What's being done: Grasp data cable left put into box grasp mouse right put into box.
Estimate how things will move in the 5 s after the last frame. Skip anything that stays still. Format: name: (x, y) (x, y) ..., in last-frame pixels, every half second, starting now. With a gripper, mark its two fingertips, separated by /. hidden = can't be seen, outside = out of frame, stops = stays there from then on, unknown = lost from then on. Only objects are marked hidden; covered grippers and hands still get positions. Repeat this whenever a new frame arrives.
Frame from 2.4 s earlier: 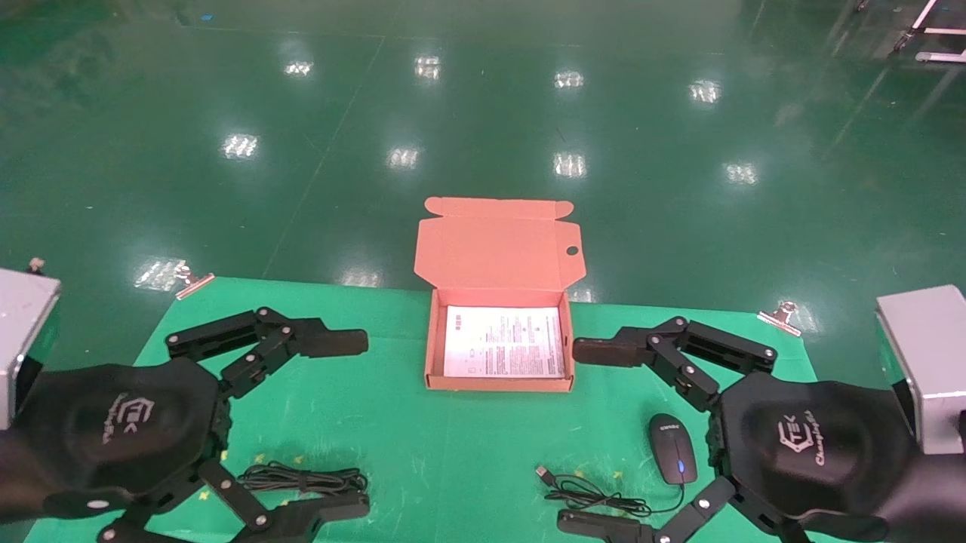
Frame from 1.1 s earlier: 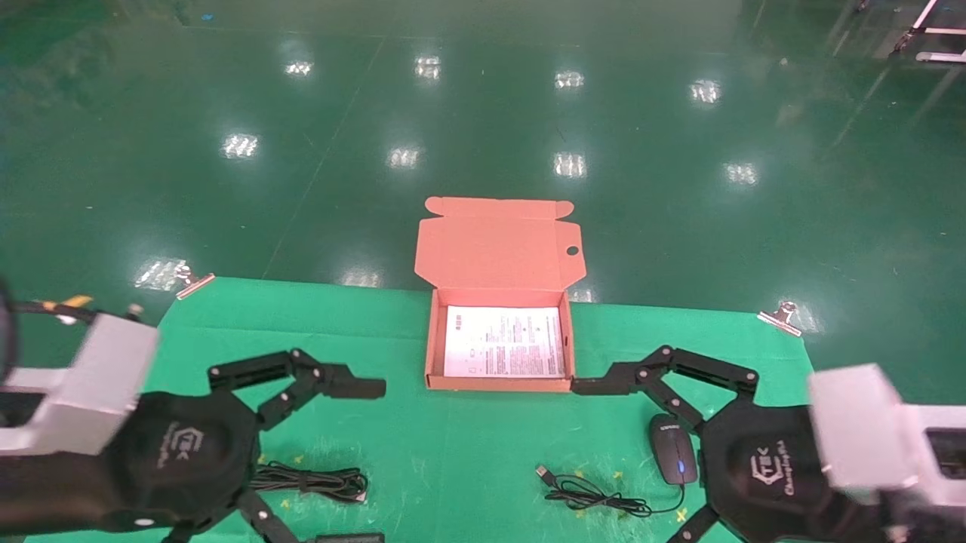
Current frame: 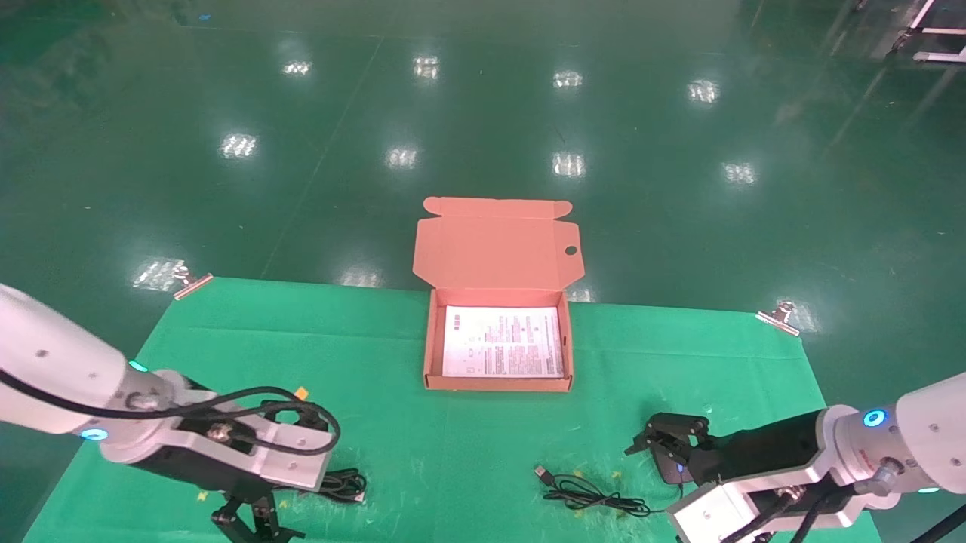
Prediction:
black coiled data cable: (303, 481) (303, 481) (303, 481) (303, 481) (303, 481) (303, 481) (303, 481) (306, 475) (294, 421) (310, 286) (336, 180)
black wired mouse: (664, 456) (664, 456) (664, 456) (664, 456) (664, 456) (664, 456) (664, 456) (663, 456) (658, 401) (605, 263) (542, 201)
robot's left gripper: (306, 541)/(334, 465) (290, 540)/(315, 471) (297, 529)/(307, 466) (296, 514)/(304, 455) (292, 515)/(298, 457) (294, 513)/(299, 459) (297, 504)/(301, 469) (298, 490)/(299, 479) (289, 420)/(290, 412) (300, 285)/(301, 277) (323, 184)/(324, 176)
robot's right gripper: (674, 539)/(633, 467) (674, 534)/(634, 470) outside/(619, 481) (632, 540)/(607, 478) (628, 529)/(605, 470) (624, 525)/(604, 471) (617, 514)/(605, 482) (612, 498)/(609, 489) (634, 376)/(634, 371) (598, 192)/(599, 187) (524, 106)/(525, 101)

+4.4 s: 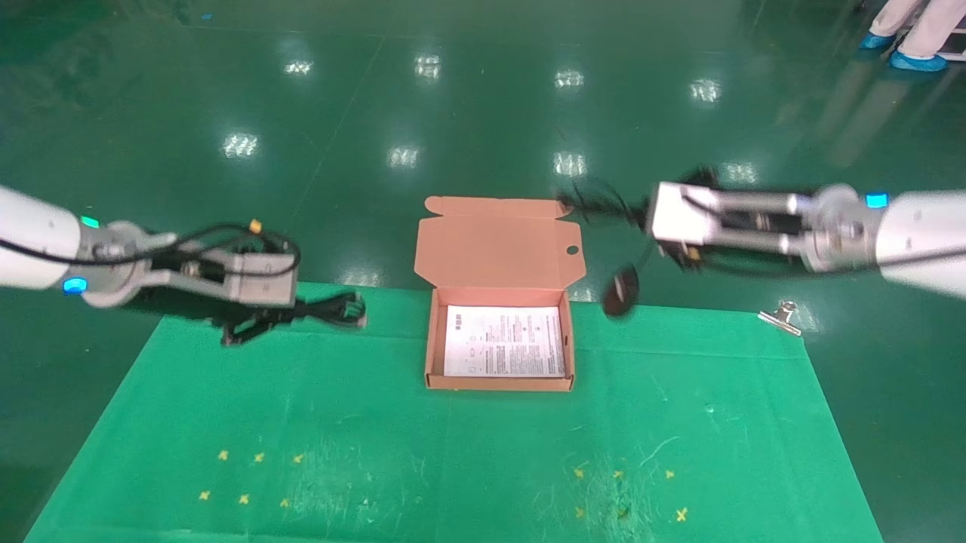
black coiled data cable: (305, 311) (332, 189) (351, 145) (354, 144) (338, 196) (313, 245) (284, 281) (280, 286) (294, 281) (330, 277) (405, 277)
black wired mouse: (619, 278) (548, 207) (517, 180) (501, 187) (489, 229) (475, 272) (464, 311) (470, 340) (478, 353) (488, 353) (491, 353)
robot's left gripper: (295, 313)/(296, 305) (319, 200)/(319, 192) (338, 143)/(337, 135) (337, 150)/(337, 142) (320, 210)/(320, 203) (292, 270)/(292, 262) (261, 297)/(262, 289) (251, 302)/(251, 294) (271, 297)/(271, 290) (307, 291)/(307, 283) (399, 279)/(400, 272)
robot's right gripper: (613, 221)/(614, 216) (537, 118)/(537, 112) (495, 80)/(495, 74) (488, 98)/(489, 92) (462, 151)/(463, 146) (449, 205)/(449, 200) (436, 254)/(436, 249) (472, 300)/(473, 296) (493, 320)/(493, 316) (501, 308)/(503, 298) (569, 250)/(577, 219)

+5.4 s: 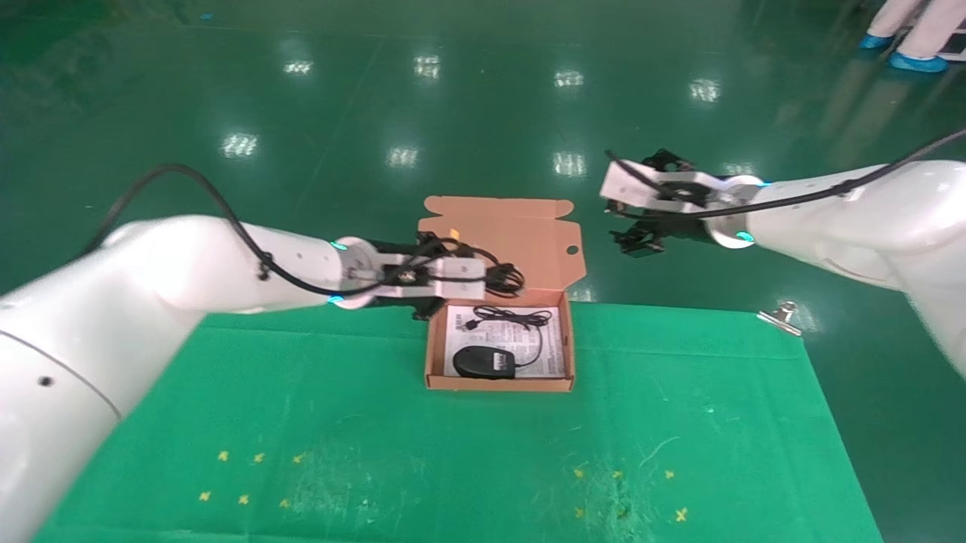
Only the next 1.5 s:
black coiled data cable: (471, 278) (503, 314) (507, 329) (511, 344)
robot's left gripper: (453, 290)/(453, 283) (480, 317)/(481, 310) (492, 332)/(493, 326) (491, 334)/(493, 322)
robot's right gripper: (614, 230)/(630, 184) (639, 226)/(659, 172) (643, 222)/(664, 166) (643, 221)/(664, 165)

